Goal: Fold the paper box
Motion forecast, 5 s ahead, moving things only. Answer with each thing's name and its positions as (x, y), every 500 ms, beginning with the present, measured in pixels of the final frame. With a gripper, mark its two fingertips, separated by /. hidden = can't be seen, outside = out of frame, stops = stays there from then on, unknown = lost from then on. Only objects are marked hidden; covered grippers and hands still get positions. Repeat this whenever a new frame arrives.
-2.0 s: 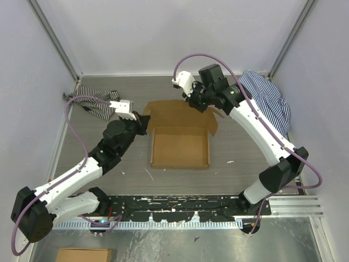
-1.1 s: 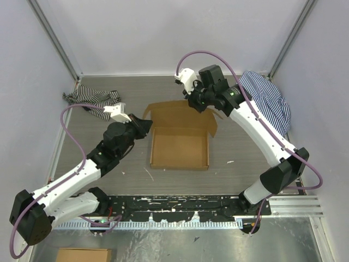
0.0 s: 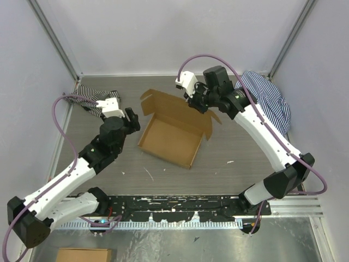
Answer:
brown cardboard box: (175, 128) (174, 133) (174, 134) (176, 134) (177, 133) (179, 133) (179, 133) (178, 134) (174, 132) (171, 133) (170, 135)
robot's left gripper: (121, 117)/(136, 115) (111, 118)/(120, 112) (135, 115)/(141, 112) (143, 121)/(149, 119) (136, 130)/(143, 127) (123, 119)/(138, 117) (136, 111)/(149, 114) (138, 110)/(146, 112) (142, 111)/(142, 111) (138, 116)/(138, 116) (136, 119)/(136, 119)
robot's right gripper: (189, 105)/(189, 105) (188, 107)/(188, 107) (186, 108)/(186, 108) (183, 112)/(183, 112) (183, 120)/(183, 120) (185, 118)/(185, 118) (185, 120)/(185, 120) (186, 121)/(186, 121) (187, 118)/(189, 116) (198, 113)/(205, 108) (211, 122)/(225, 118)

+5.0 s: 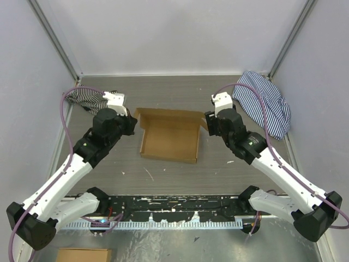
robot's left gripper: (136, 119)/(136, 119) (133, 120)/(133, 120) (133, 118)/(133, 118) (132, 119)/(132, 119) (133, 119)/(133, 119) (134, 120)/(134, 120) (136, 121)/(136, 121) (135, 132)/(135, 132) (133, 141)/(133, 141) (127, 153)/(134, 152) (126, 146)/(134, 144)
robot's right gripper: (211, 122)/(225, 118) (209, 120)/(224, 117) (211, 122)/(225, 120) (208, 132)/(221, 129) (202, 133)/(212, 129) (199, 128)/(201, 128) (193, 128)/(195, 128) (194, 140)/(195, 140) (189, 148)/(204, 142) (193, 138)/(208, 134) (186, 143)/(195, 141)

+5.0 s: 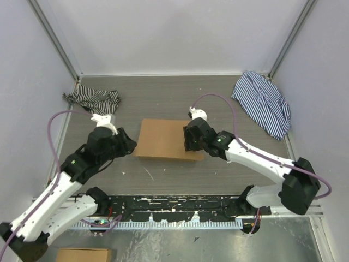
brown cardboard box: (168, 140) (165, 141) (165, 137) (166, 131) stops
robot's left gripper: (128, 145)/(136, 143) (140, 143)/(145, 143) (139, 141)/(145, 141) (141, 132)/(150, 132) (121, 144)/(137, 142) (124, 142)/(140, 141) (128, 143)/(144, 142) (127, 137)/(144, 136) (132, 139)/(148, 140) (129, 143)/(146, 143) (130, 143)/(147, 143)
robot's right gripper: (185, 144)/(194, 143) (184, 148)/(193, 147) (180, 142)/(192, 140) (182, 135)/(195, 133) (181, 141)/(198, 140) (183, 147)/(201, 146) (182, 151)/(200, 149) (182, 147)/(200, 145) (182, 144)/(200, 143) (182, 146)/(200, 144) (191, 140)/(209, 142)

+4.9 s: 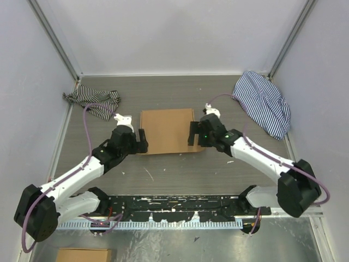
brown cardboard box: (167, 132) (167, 132) (167, 132) (167, 132) (167, 132) (165, 133) (164, 135) (163, 136) (162, 137) (160, 137) (160, 139)
robot's left gripper: (130, 144)/(147, 143) (131, 141)/(147, 139) (135, 142)/(151, 141) (132, 148)/(148, 146) (137, 148)/(152, 147) (139, 152)/(154, 151) (138, 153)/(153, 152) (135, 154)/(151, 153) (134, 156)/(150, 155) (135, 158)/(150, 156) (134, 160)/(147, 159)
robot's right gripper: (189, 140)/(207, 141) (188, 142)/(204, 143) (187, 143)/(203, 144) (187, 144)/(203, 145) (183, 148)/(198, 147) (179, 151)/(195, 150) (179, 152)/(194, 150) (180, 153)/(194, 151) (178, 156)/(194, 153) (175, 158)/(192, 155) (178, 157)/(190, 155)

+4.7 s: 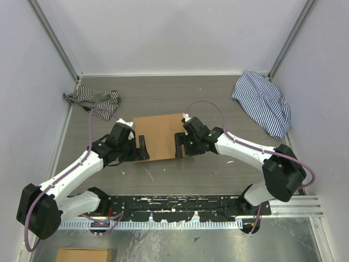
robot's left gripper: (134, 158)/(149, 157) (134, 161)/(146, 160) (136, 160)/(144, 159) (136, 159)/(141, 158) (135, 160)/(142, 158) (135, 163)/(141, 161) (133, 164)/(144, 161) (133, 166)/(144, 162) (137, 166)/(147, 163) (137, 163)/(146, 160) (137, 166)/(143, 164)
robot's right gripper: (176, 156)/(190, 154) (178, 157)/(190, 156) (181, 159)/(193, 157) (184, 158)/(193, 157) (184, 158)/(192, 157) (185, 160)/(192, 160) (182, 161)/(194, 160) (181, 163)/(198, 162) (176, 164)/(193, 162) (177, 163)/(193, 161) (181, 162)/(193, 161)

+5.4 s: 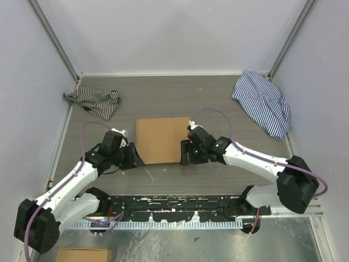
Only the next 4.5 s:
robot's left gripper: (137, 166)/(144, 164) (137, 166)/(144, 164) (137, 164)/(144, 163) (139, 160)/(145, 158) (140, 164)/(145, 163) (139, 163)/(144, 162) (136, 164)/(144, 162) (126, 162)/(137, 158) (129, 154)/(140, 151) (132, 155)/(143, 153)
robot's right gripper: (181, 163)/(193, 162) (183, 164)/(195, 162) (182, 164)/(195, 162) (182, 164)/(194, 161) (181, 164)/(194, 162) (180, 164)/(193, 161) (181, 165)/(196, 162) (179, 158)/(197, 155) (178, 157)/(196, 155) (179, 154)/(197, 152)

